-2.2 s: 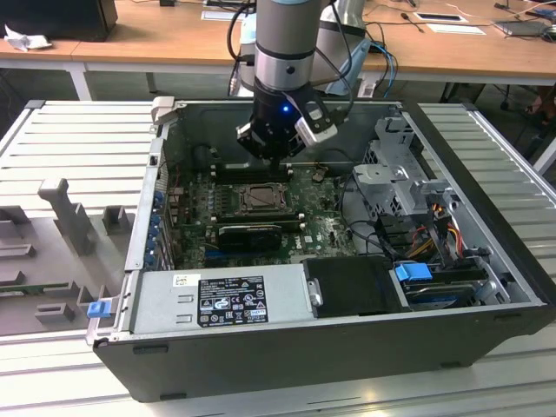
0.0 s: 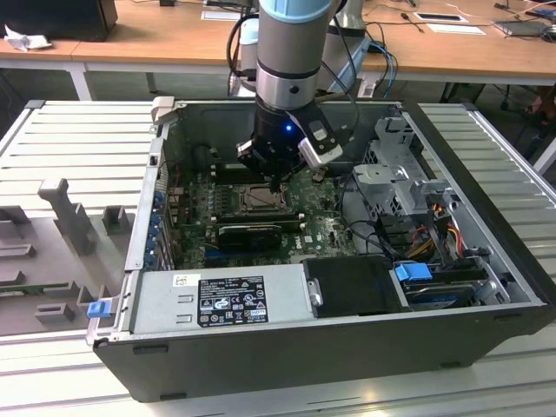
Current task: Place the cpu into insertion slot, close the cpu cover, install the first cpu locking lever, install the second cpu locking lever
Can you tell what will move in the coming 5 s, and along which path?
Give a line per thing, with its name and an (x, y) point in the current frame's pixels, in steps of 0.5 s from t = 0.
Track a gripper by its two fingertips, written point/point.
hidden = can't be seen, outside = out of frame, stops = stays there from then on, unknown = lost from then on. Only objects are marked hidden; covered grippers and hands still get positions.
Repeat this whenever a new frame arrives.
metal cpu locking lever: (262, 200) (262, 200) (262, 200) (261, 205) (260, 208) stops
gripper: (275, 190)/(274, 190) (275, 196)/(274, 196) (271, 203)/(271, 203) (257, 203)/(257, 203) (251, 207)/(250, 207) (250, 208)/(250, 208) (247, 210)/(247, 210) (243, 211)/(243, 211) stops

